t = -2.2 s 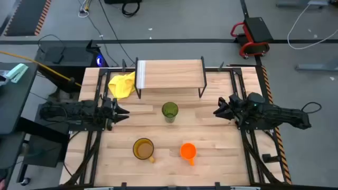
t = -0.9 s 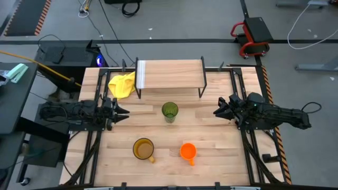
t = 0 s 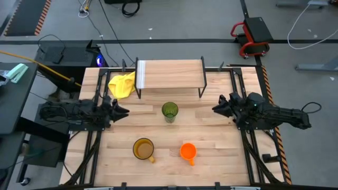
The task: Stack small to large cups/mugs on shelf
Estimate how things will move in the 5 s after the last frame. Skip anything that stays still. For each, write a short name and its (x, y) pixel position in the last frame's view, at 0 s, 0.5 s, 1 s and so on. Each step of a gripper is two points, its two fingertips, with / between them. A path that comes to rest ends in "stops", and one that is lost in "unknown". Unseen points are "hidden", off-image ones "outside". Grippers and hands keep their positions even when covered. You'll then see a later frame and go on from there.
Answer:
robot's left gripper: (129, 112)/(128, 115) (126, 105)/(125, 108) (126, 103)/(124, 106) (121, 96)/(119, 98) (109, 85)/(107, 89) (122, 90)/(122, 93) (137, 99)/(138, 102) (147, 100)/(149, 103) (157, 99)/(158, 102) (163, 101)/(165, 105) (166, 103)/(168, 106)
robot's right gripper: (213, 109)/(212, 107) (212, 96)/(211, 96) (230, 82)/(227, 82) (240, 78)/(237, 78) (244, 76)/(241, 74) (225, 82)/(224, 82) (216, 93)/(216, 93) (210, 109)/(211, 108) (205, 122)/(206, 121) (204, 127)/(205, 126) (204, 127)/(205, 126)

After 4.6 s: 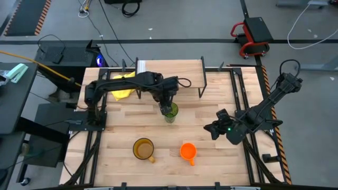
green glass cup: (170, 112) (169, 112) (169, 112) (170, 114) (171, 115) (171, 115) (171, 115) (171, 116) (169, 116) (167, 112) (165, 99)
robot's left gripper: (166, 102)/(167, 105) (167, 103)/(168, 106) (166, 102)/(167, 105) (167, 105)/(168, 108) (167, 103)/(168, 106) (166, 104)/(167, 108) (167, 107)/(168, 110) (168, 108)/(168, 109) (168, 109)/(168, 109) (164, 104)/(165, 104) (162, 91)/(162, 91)

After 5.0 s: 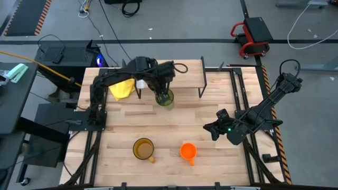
green glass cup: (165, 99) (157, 80) (151, 66) (149, 64) (149, 64) (149, 63) (149, 63) (148, 62) (142, 67) (143, 68) (147, 67)
robot's left gripper: (162, 91)/(162, 91) (154, 75)/(154, 76) (143, 59)/(143, 59) (144, 59)/(144, 59) (143, 58)/(143, 58) (143, 58)/(143, 58) (143, 58)/(143, 58) (142, 58)/(143, 58) (132, 67)/(132, 67) (137, 64)/(138, 64) (140, 61)/(141, 62)

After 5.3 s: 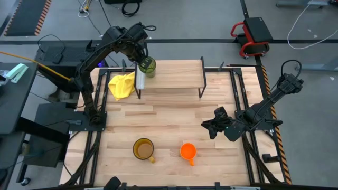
robot's left gripper: (141, 62)/(143, 63) (140, 61)/(142, 62) (139, 60)/(142, 62) (140, 59)/(144, 62) (132, 55)/(136, 58) (125, 65)/(129, 68) (126, 89)/(127, 93) (133, 116)/(134, 121) (121, 102)/(123, 104) (131, 116)/(132, 117) (124, 134)/(126, 135)
robot's right gripper: (201, 124)/(203, 123) (201, 124)/(203, 123) (201, 124)/(203, 123) (201, 124)/(203, 123) (201, 124)/(203, 123) (201, 129)/(202, 127) (203, 137)/(204, 135) (203, 137)/(204, 137) (203, 138)/(204, 136) (213, 142)/(213, 139) (217, 147)/(218, 146)

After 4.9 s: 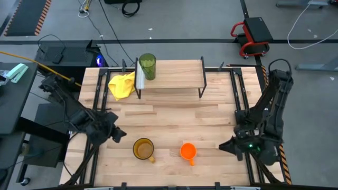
amber glass mug: (144, 149) (144, 149) (144, 149) (154, 146) (157, 145) (161, 144) (163, 144) (169, 137) (174, 131) stops
robot's left gripper: (125, 134)/(126, 135) (124, 145)/(125, 145) (129, 154)/(130, 155) (143, 151)/(144, 151) (153, 141)/(154, 142) (148, 149)/(149, 149) (154, 156)/(154, 156) (161, 145)/(161, 145) (165, 134)/(165, 134) (165, 140)/(165, 140) (165, 141)/(165, 141)
robot's right gripper: (219, 148)/(219, 146) (210, 142)/(211, 140) (194, 131)/(195, 129) (191, 132)/(192, 130) (190, 135)/(191, 133) (188, 141)/(189, 139) (187, 138)/(188, 136) (187, 136)/(188, 134) (185, 130)/(186, 128) (189, 136)/(190, 134) (186, 133)/(188, 131)

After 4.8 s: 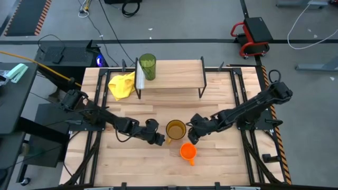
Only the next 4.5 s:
amber glass mug: (176, 130) (173, 129) (174, 128) (175, 127) (175, 125) stops
robot's left gripper: (164, 141)/(165, 141) (169, 142)/(169, 142) (175, 143)/(175, 143) (171, 141)/(171, 141) (172, 136)/(172, 136) (173, 133)/(173, 133) (170, 137)/(170, 137) (165, 138)/(165, 138) (157, 134)/(157, 134) (156, 131)/(156, 131)
robot's right gripper: (188, 134)/(190, 132) (183, 130)/(185, 128) (184, 129)/(185, 127) (185, 130)/(186, 128) (184, 128)/(186, 126) (184, 126)/(185, 124) (191, 123)/(192, 122) (194, 113)/(195, 112) (194, 99)/(196, 98) (187, 113)/(189, 111)

